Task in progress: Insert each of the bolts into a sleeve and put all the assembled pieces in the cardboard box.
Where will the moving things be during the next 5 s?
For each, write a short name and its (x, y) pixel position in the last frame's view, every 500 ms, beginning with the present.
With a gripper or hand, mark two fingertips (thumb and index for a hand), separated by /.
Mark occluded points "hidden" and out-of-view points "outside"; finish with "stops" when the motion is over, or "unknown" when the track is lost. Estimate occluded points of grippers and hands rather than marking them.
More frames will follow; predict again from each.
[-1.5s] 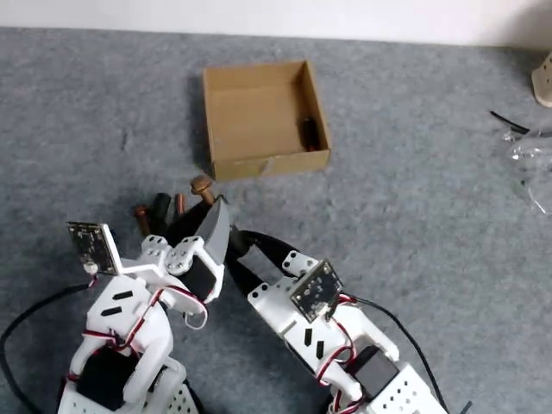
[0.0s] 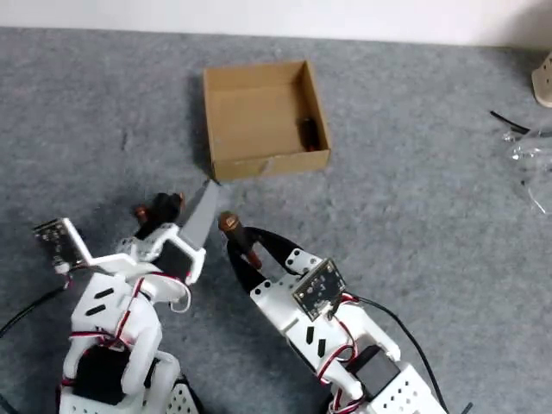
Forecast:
copper bolt: (241, 241) (250, 236) (260, 231) (269, 226) (276, 213) (290, 137) (300, 107) (300, 100) (280, 100) (256, 100) (256, 100)
black sleeve: (239, 237) (248, 232) (258, 227) (267, 222) (275, 208) (288, 133) hidden hidden hidden (261, 93) (261, 93)
left gripper: (175, 196)/(211, 179) (172, 194)/(197, 183) (168, 192)/(183, 187) (165, 191)/(169, 191) (164, 186)/(168, 186) stops
right gripper: (229, 243)/(247, 229) (239, 237)/(256, 225) (249, 232)/(266, 220) (259, 226)/(276, 216) (267, 216)/(285, 206) (281, 136)/(298, 129) (295, 106)/(312, 101) (295, 98)/(312, 94) (295, 98)/(317, 92) (296, 100)/(324, 91) (293, 85)/(331, 74)
human hand: outside outside outside outside outside outside (391, 409)/(412, 382) (397, 412)/(415, 398) outside outside outside

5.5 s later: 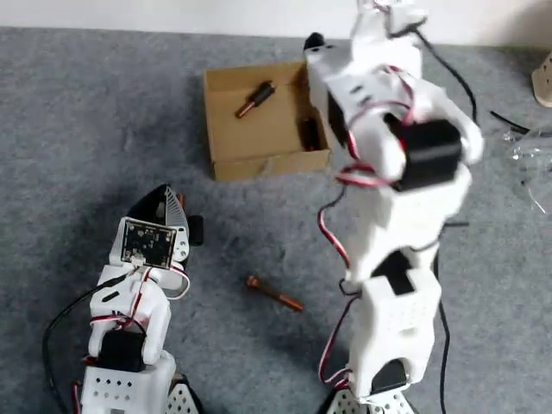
left gripper: (164, 185)/(168, 185) (164, 185)/(168, 185) (164, 185)/(168, 185) (164, 185)/(168, 185) (164, 185)/(168, 185) (164, 185)/(168, 185) (162, 189)/(167, 189) (158, 190)/(162, 190) (142, 191)/(147, 191) (116, 199)/(121, 200) (98, 216)/(103, 217)
right gripper: (315, 36)/(367, 34) (339, 93)/(400, 96) (341, 172)/(394, 170) (312, 236)/(350, 227) (296, 254)/(327, 242) (294, 255)/(324, 244) (296, 253)/(326, 243) (298, 252)/(328, 241) (294, 254)/(324, 243) (286, 261)/(315, 248) (280, 265)/(308, 251)

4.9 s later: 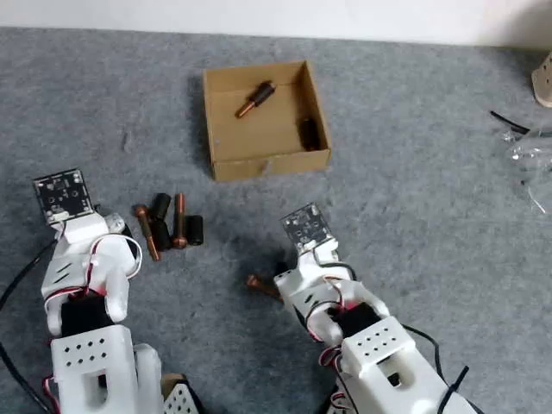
left gripper: (95, 206)/(100, 207) (110, 257)/(116, 257) (113, 266)/(118, 266) (114, 267)/(119, 267) (114, 267)/(119, 267) (114, 267)/(119, 267) (115, 267)/(120, 267) outside outside outside outside
right gripper: (279, 266)/(308, 251) (282, 263)/(310, 249) (286, 259)/(316, 246) (287, 259)/(317, 246) (287, 259)/(317, 246) (287, 259)/(317, 246) (287, 259)/(317, 246) (287, 259)/(317, 246) (287, 259)/(317, 246) (275, 258)/(304, 245) (244, 258)/(273, 244)

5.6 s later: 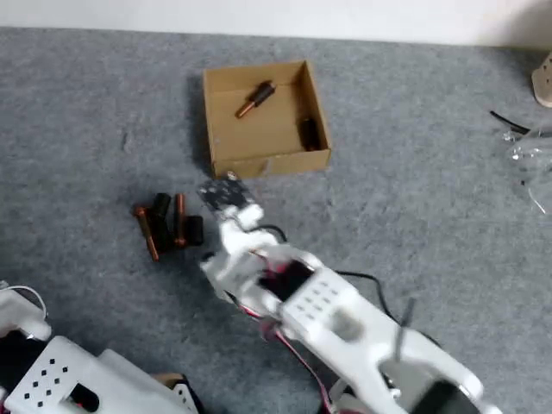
black sleeve: (195, 230) hidden hidden hidden hidden hidden hidden hidden (309, 215) stops
left gripper: outside outside outside outside outside outside outside outside (103, 205)/(141, 205) (114, 215)/(148, 210) (129, 229)/(159, 224)
right gripper: (206, 257)/(235, 242) (188, 240)/(217, 228) (185, 232)/(213, 223) (185, 231)/(211, 224) (185, 230)/(207, 227) (191, 227)/(208, 226) (196, 217)/(213, 216) (235, 215)/(252, 214) (281, 216)/(299, 214) (298, 222)/(317, 219) (297, 220)/(316, 217)

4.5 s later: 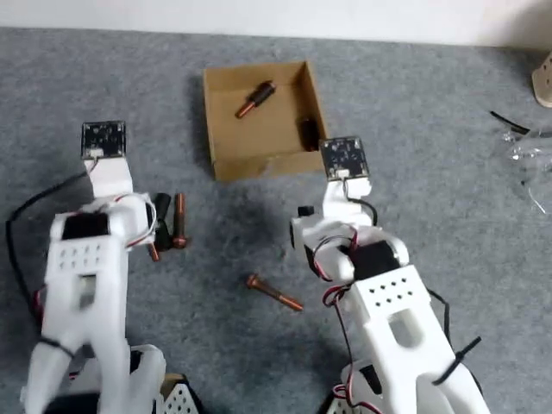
copper bolt: (147, 233) (147, 233) (147, 233) (147, 233) (147, 233) (146, 233) (144, 235) (133, 222) (119, 187) (145, 177) (172, 166)
left gripper: (114, 215)/(148, 210) (129, 229)/(159, 224) (130, 227)/(159, 223) (129, 231)/(156, 224) (130, 234)/(154, 227) (135, 235)/(154, 229) (137, 235)/(151, 232) (127, 221)/(139, 222) (112, 190)/(125, 190) (138, 175)/(151, 176) (165, 161)/(177, 163)

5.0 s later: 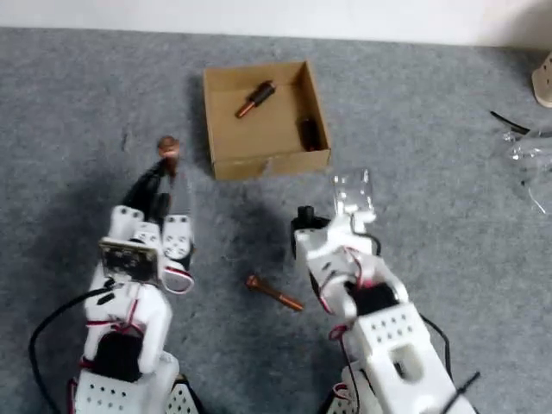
copper bolt: (172, 166) (225, 182) (243, 189) (245, 194) (248, 198) (252, 205) (262, 230) (267, 242) (267, 242) (273, 237) (287, 227)
black sleeve: (306, 220) (283, 227) (271, 233) (265, 240) (265, 240) (266, 240) (266, 240) (266, 240) (266, 240) (272, 235) (285, 225)
left gripper: (165, 161)/(177, 163) (219, 178)/(233, 179) (239, 186)/(252, 186) (241, 191)/(254, 190) (244, 195)/(256, 195) (246, 203)/(259, 203) (246, 214)/(288, 223) (214, 205)/(255, 214) (160, 183)/(170, 179) (143, 191)/(147, 192) (141, 188)/(146, 188)
right gripper: (295, 222)/(316, 218) (272, 230)/(292, 222) (261, 235)/(279, 225) (255, 241)/(271, 229) (256, 241)/(273, 228) (256, 241)/(275, 229) (256, 241)/(274, 229) (254, 240)/(273, 228) (254, 240)/(273, 228) (261, 234)/(280, 224) (275, 225)/(294, 216)

